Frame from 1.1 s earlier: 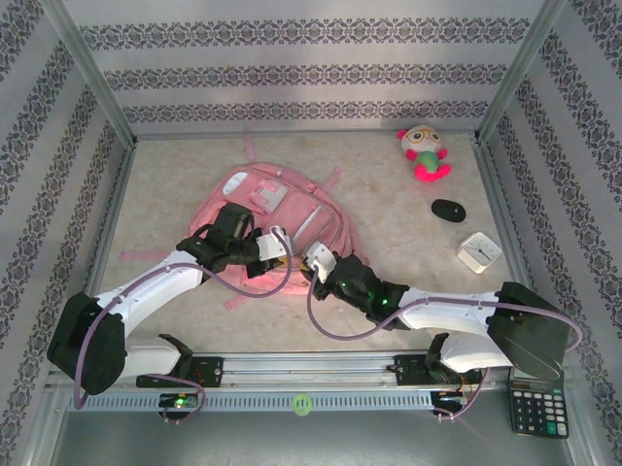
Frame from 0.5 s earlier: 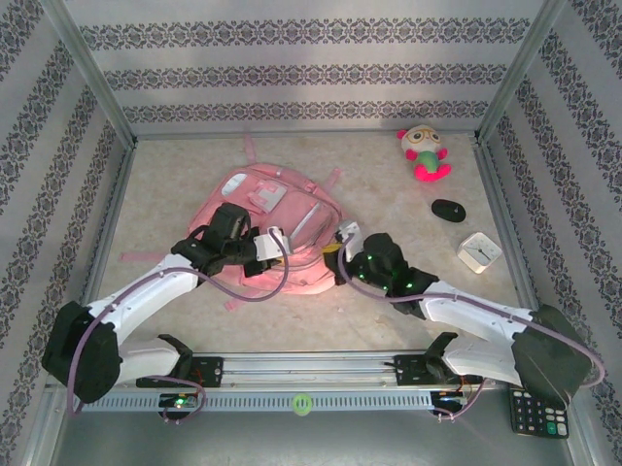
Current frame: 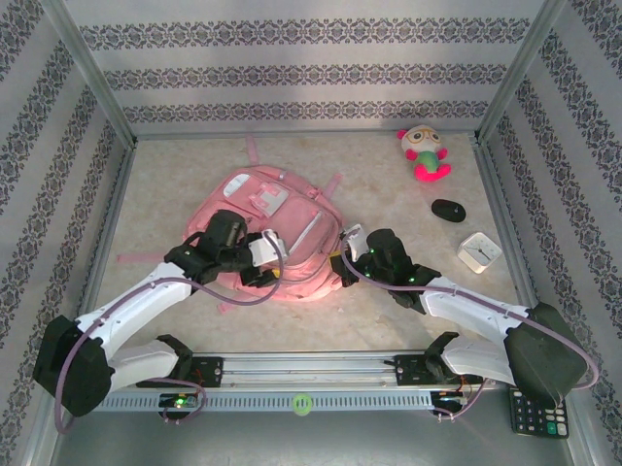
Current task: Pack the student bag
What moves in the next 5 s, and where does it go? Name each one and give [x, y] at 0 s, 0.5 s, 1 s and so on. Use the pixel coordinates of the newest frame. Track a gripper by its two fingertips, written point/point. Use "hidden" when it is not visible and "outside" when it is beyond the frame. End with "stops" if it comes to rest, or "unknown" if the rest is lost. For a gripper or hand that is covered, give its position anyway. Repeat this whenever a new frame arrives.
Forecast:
pink backpack: [264, 234] [264, 234] [264, 234] [262, 237] [259, 241] [256, 246] [256, 246] [253, 251] [269, 232] [279, 220] [280, 218]
robot's left gripper: [276, 249]/[282, 273] [300, 253]/[304, 267] [299, 268]/[299, 270] [296, 266]/[297, 267] [275, 263]/[276, 264] [278, 256]/[284, 278] [297, 251]/[303, 264] [286, 274]/[287, 276] [293, 245]/[293, 247] [225, 200]/[258, 220] [184, 235]/[218, 237]
robot's right gripper: [330, 257]/[330, 257] [330, 258]/[330, 258] [320, 266]/[325, 263] [316, 266]/[321, 262] [325, 253]/[325, 253] [320, 259]/[320, 259] [319, 260]/[319, 260] [317, 252]/[317, 252] [336, 217]/[336, 217] [390, 206]/[421, 208] [390, 216]/[422, 212]

